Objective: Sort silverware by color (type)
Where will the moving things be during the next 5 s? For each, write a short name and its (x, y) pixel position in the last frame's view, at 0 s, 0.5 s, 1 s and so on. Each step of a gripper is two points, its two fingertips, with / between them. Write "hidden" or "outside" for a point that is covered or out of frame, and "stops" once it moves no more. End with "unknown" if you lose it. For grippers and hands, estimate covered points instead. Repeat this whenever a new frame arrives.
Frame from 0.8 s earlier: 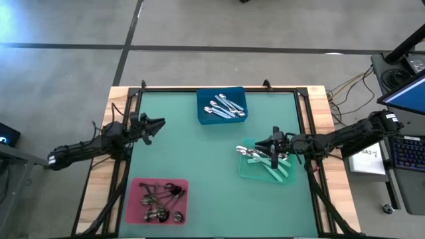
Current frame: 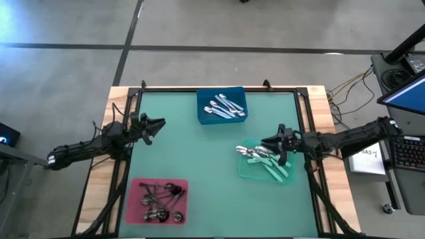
robot's right gripper: (260, 144)/(260, 142) (263, 142)/(263, 139) (273, 133)/(272, 130) stops

